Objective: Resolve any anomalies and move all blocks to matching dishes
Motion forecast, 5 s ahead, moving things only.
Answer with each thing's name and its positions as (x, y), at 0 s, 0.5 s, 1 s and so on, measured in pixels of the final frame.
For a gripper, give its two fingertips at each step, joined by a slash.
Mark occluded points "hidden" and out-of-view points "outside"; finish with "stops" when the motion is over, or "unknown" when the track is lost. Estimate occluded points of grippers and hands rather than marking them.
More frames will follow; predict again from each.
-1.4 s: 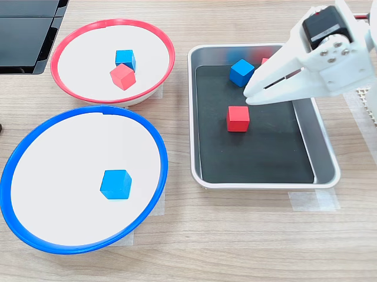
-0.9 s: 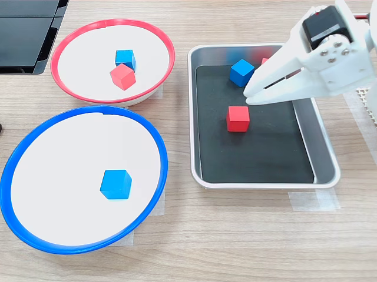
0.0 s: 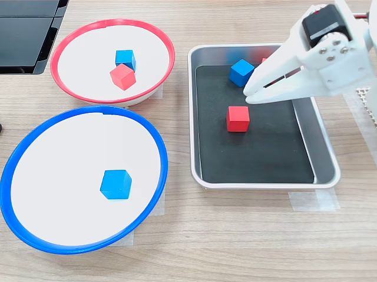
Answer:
red cube: (238, 119) (232, 112) (226, 106) (194, 83) (129, 72) (120, 89) (118, 89) (119, 89) (119, 89) hidden (119, 89)
blue cube: (125, 61) (125, 61) (125, 61) (125, 61) (125, 61) (125, 61) (125, 61) (124, 56) (68, 60) (74, 155) (77, 193)
white robot gripper: (244, 93)/(247, 100) (231, 97)/(242, 102) (217, 102)/(237, 103) (179, 86)/(206, 88) (116, 63)/(151, 64) (102, 49)/(146, 52) (104, 41)/(141, 56) (111, 54)/(136, 55) (48, 58)/(85, 65) (50, 126)/(108, 114) (138, 79)/(185, 60)

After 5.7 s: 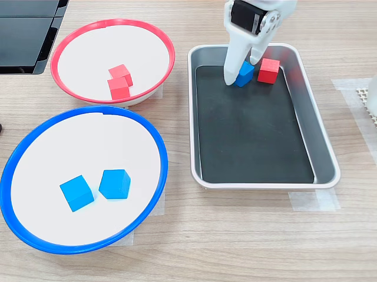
blue cube: (242, 73) (177, 100) (113, 126) (90, 157) (91, 171) stops
red cube: (269, 70) (269, 70) (269, 70) (269, 70) (269, 70) (269, 71) (270, 72) (239, 64) (189, 49) (138, 34) (117, 47)
white robot gripper: (229, 83)/(253, 62) (161, 105)/(192, 90) (93, 127)/(131, 119) (50, 141)/(107, 129) (153, 93)/(195, 82) (234, 65)/(262, 58) (241, 74)/(276, 71) (216, 67)/(251, 69) (169, 49)/(201, 57) (122, 31)/(150, 44) (120, 29)/(141, 42)

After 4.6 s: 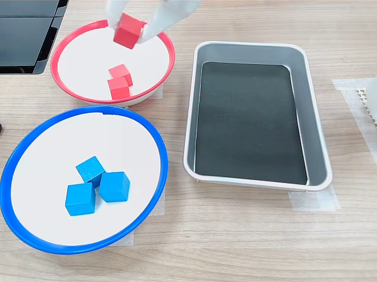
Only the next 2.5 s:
red cube: (128, 31) (114, 51) (100, 72) stops
white robot gripper: (113, 27)/(140, 42) (122, 30)/(141, 42) (131, 32)/(141, 42) (211, 70)/(214, 79) (237, 88)/(240, 96) (244, 92)/(247, 100)

